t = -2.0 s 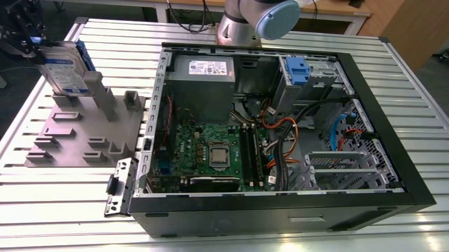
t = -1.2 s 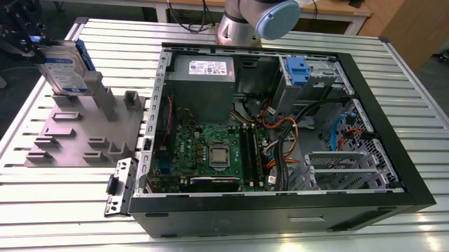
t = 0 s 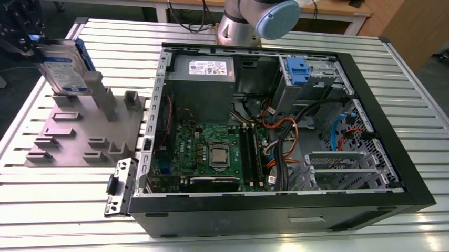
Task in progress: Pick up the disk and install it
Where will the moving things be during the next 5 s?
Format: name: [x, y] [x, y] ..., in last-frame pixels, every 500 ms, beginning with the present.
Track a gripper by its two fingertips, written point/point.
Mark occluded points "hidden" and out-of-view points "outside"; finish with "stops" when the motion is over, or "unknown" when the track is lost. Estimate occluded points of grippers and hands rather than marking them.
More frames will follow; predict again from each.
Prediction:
hard drive in blue caddy: [67, 67] [66, 65] [65, 64] [65, 64] [65, 63] [64, 63] [64, 62] [63, 61] stops
gripper: [45, 52]/[39, 61] [43, 50]/[37, 59] [43, 49]/[37, 58] [43, 49]/[37, 57] [42, 48]/[36, 57] [42, 48]/[36, 56] [41, 47]/[35, 56] [41, 46]/[35, 55] [40, 45]/[34, 54] stops

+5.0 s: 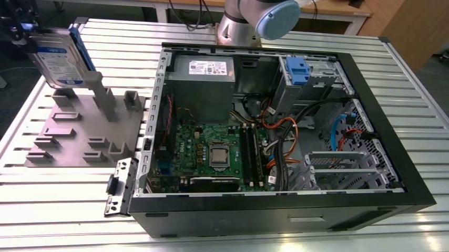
hard drive in blue caddy: [62, 58] [61, 57] [61, 56] [60, 55] [60, 54] [59, 53] [59, 52] [58, 51] [58, 49] stops
gripper: [39, 43]/[33, 51] [38, 42]/[32, 50] [37, 40]/[31, 49] [36, 38]/[30, 47] [35, 38]/[29, 46] [35, 37]/[29, 46] [34, 36]/[28, 44] [33, 34]/[27, 43] [32, 33]/[26, 41] [31, 31]/[25, 40] [31, 30]/[24, 38]

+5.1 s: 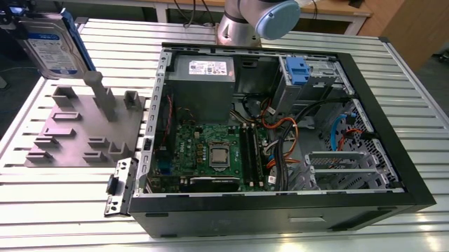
hard drive in blue caddy: [56, 46] [55, 46] [55, 46] [55, 44] [54, 43] [54, 42] [53, 41] [52, 39] [51, 37] [51, 35] [50, 34]
gripper: [30, 29]/[23, 38] [30, 28]/[23, 37] [30, 28]/[23, 37] [29, 28]/[22, 36] [28, 26]/[21, 35] [27, 24]/[20, 32] [26, 22]/[19, 31] [25, 20]/[17, 29] [23, 18]/[16, 27] [22, 17]/[15, 25] [21, 15]/[14, 23]

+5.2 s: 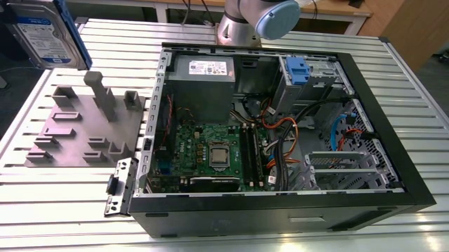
hard drive in blue caddy: [49, 33] [48, 31] [48, 30] [48, 29] [47, 29] [47, 28] [46, 27] stops
gripper: [21, 14]/[13, 22] [20, 12]/[12, 20] [19, 11]/[11, 19] [19, 11]/[11, 19] [18, 10]/[10, 18] [18, 9]/[10, 17] [17, 8]/[9, 17] stops

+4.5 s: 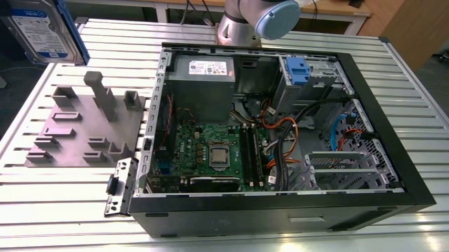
gripper: [16, 6]/[8, 15] [15, 6]/[7, 14] [15, 5]/[7, 13] [15, 4]/[6, 12] [14, 3]/[6, 12] [14, 3]/[5, 11] [13, 2]/[5, 10] [13, 1]/[4, 9] stops

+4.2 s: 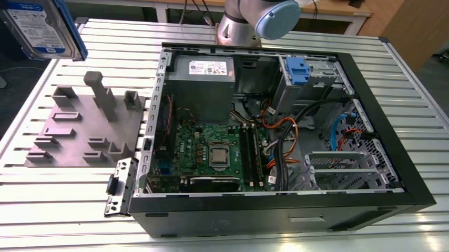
hard drive in blue caddy: [43, 20] [42, 19] [42, 18] [42, 18] [41, 17] [41, 17] [41, 16] [39, 13] [37, 9] [34, 4] [32, 6]
gripper: outside/[3, 8] outside/[3, 7] outside/[2, 6] outside/[2, 6] outside/[1, 5] outside/[1, 5] outside/[1, 4] outside outside outside outside

